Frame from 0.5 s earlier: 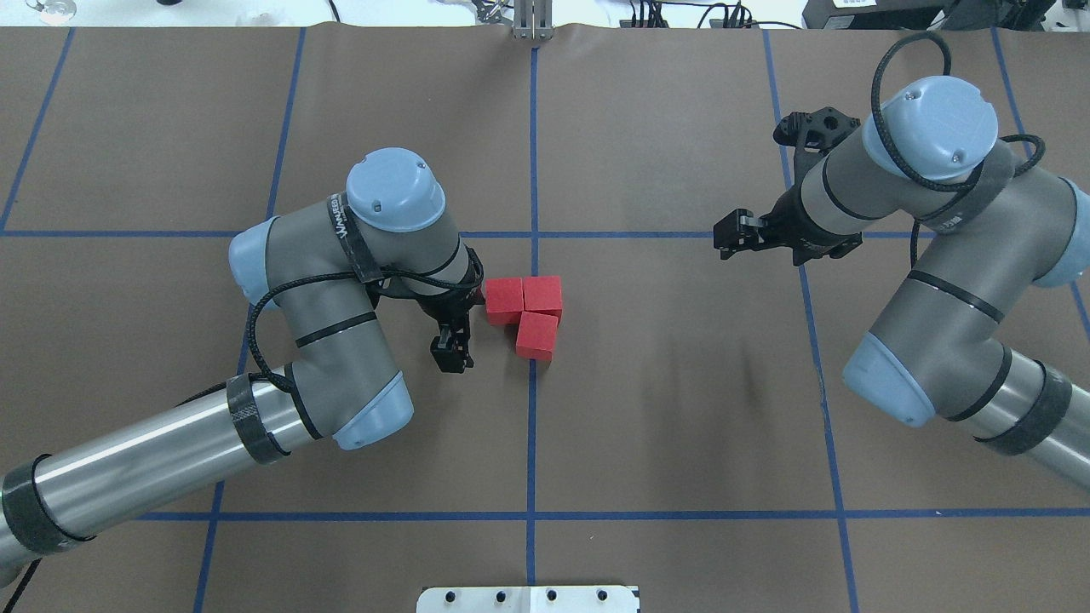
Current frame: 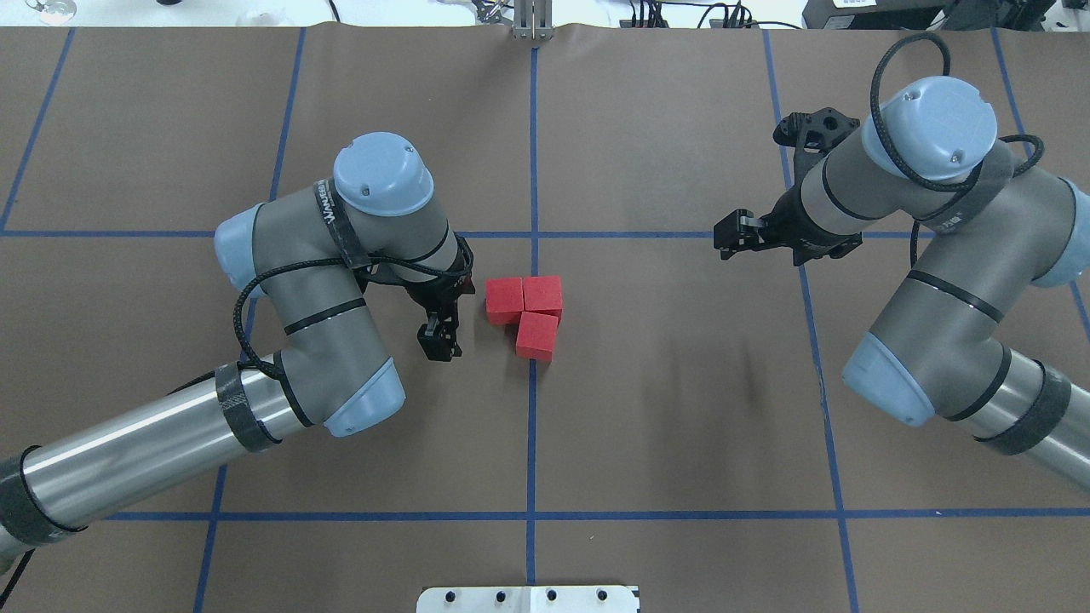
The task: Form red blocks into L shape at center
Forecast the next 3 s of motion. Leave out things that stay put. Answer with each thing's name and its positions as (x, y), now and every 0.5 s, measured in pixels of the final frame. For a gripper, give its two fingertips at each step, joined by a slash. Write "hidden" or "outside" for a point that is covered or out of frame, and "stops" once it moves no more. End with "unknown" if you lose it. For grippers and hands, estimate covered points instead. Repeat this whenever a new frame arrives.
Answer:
robot's left gripper: (455, 352)/(469, 295) (411, 318)/(433, 259) (249, 293)/(302, 244) (38, 248)/(112, 220) outside outside outside
robot's right gripper: (726, 253)/(792, 258) (752, 237)/(819, 243) (847, 200)/(915, 203) (1003, 181)/(1066, 177) (1076, 161)/outside (1087, 151)/outside outside

